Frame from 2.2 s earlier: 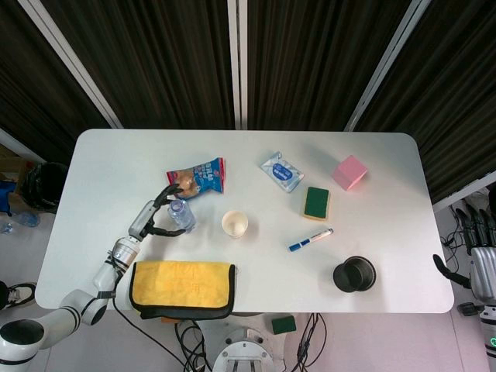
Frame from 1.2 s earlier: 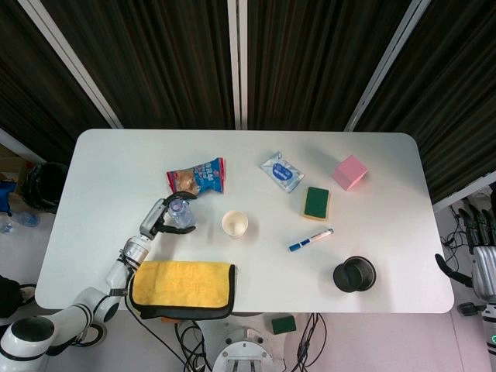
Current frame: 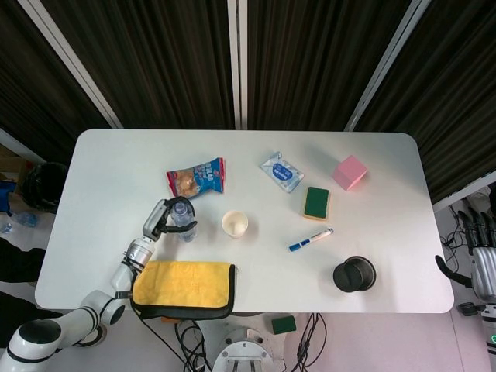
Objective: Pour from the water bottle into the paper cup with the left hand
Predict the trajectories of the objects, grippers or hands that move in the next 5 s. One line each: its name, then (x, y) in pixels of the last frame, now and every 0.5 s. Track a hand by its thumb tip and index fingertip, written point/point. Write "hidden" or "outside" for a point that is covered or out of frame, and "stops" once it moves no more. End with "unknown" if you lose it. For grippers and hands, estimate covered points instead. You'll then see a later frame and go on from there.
clear plastic water bottle: (183, 221) (180, 219) (176, 214) (177, 211) (187, 212) (194, 209) (194, 206) (195, 205) stops
left robot hand: (197, 222)/(195, 215) (193, 219)/(190, 213) (191, 217)/(186, 206) (192, 218)/(188, 201) (196, 221)/(200, 202) (203, 220)/(212, 202) (206, 219)/(218, 202) (208, 219)/(220, 202) stops

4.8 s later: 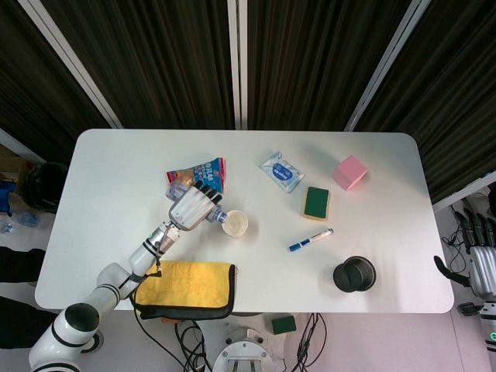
clear plastic water bottle: (195, 202) (198, 205) (190, 199) (148, 195) (151, 201) (153, 203) (155, 206) (153, 208) stops
left robot hand: (208, 217)/(221, 199) (210, 218)/(222, 199) (201, 210)/(204, 188) (165, 193)/(159, 183) (168, 197)/(161, 189) (167, 195)/(161, 192) (167, 198)/(162, 195) (166, 198)/(162, 195) (170, 205)/(165, 189) (170, 211)/(159, 177) (158, 209)/(143, 169)

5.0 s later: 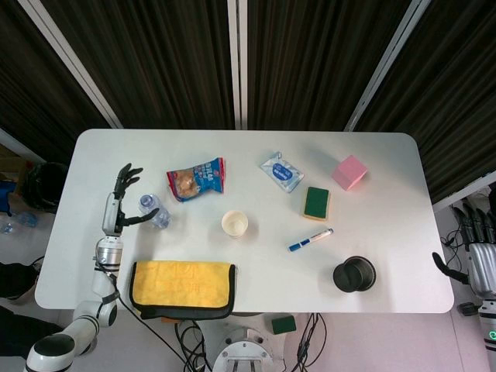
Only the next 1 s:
left robot hand: (158, 209)/(143, 169) (129, 216)/(115, 170) (109, 242)/(89, 191)
right robot hand: (433, 253)/(454, 208) (438, 253)/(460, 208) (440, 263)/(458, 219)

